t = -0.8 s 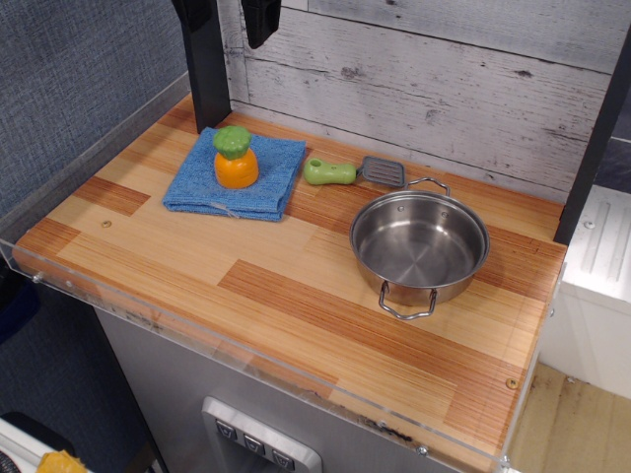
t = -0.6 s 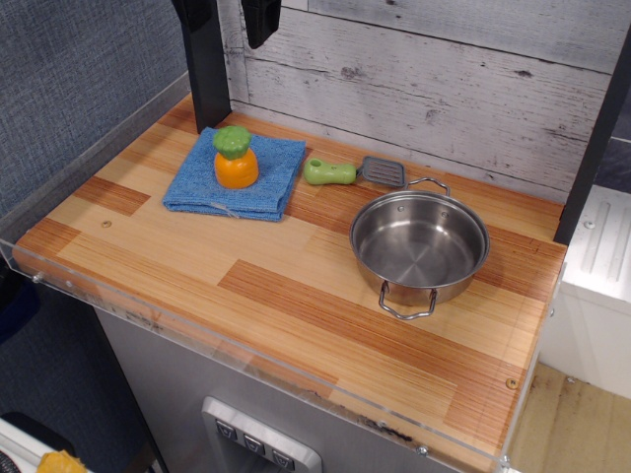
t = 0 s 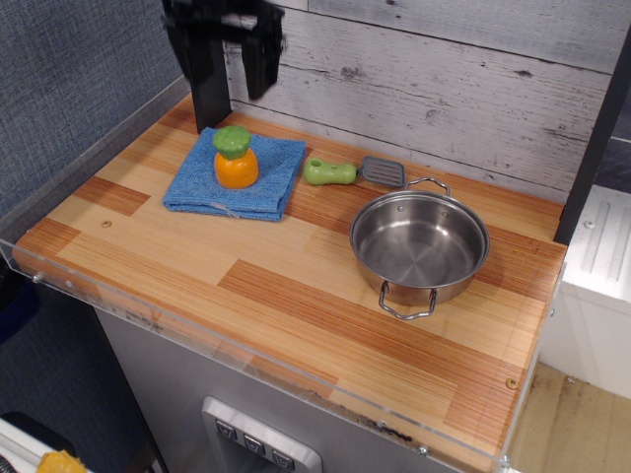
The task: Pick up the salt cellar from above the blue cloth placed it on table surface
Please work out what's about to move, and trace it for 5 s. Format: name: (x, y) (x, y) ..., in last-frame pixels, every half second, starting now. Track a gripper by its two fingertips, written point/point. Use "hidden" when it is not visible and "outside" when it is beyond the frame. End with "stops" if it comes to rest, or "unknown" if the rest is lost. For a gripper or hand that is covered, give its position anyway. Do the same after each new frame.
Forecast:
orange carrot-shaped salt cellar: (236, 160) (236, 160) (242, 161) (248, 161) (254, 154) (248, 126) (244, 109) (219, 154) (222, 197) (232, 238) (236, 272)
folded blue cloth: (237, 176) (237, 176) (243, 178) (249, 178) (253, 178) stops
black robot gripper: (198, 83)/(257, 97) (197, 127)/(252, 141) (214, 154)/(260, 166) (225, 163)/(266, 174) (231, 155)/(272, 165) (223, 128)/(264, 137) (218, 112)/(259, 124) (203, 155)/(231, 169) (206, 197)/(231, 215) (216, 237)/(240, 258) (222, 271)/(244, 293)

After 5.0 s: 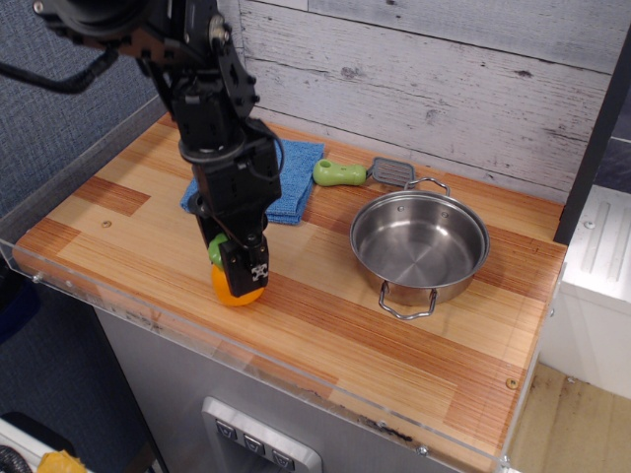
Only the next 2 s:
black robot gripper: (222, 271)/(244, 293) (222, 271)/(249, 302) (219, 259)/(248, 295) (208, 228)/(239, 264) (198, 197)/(229, 234)

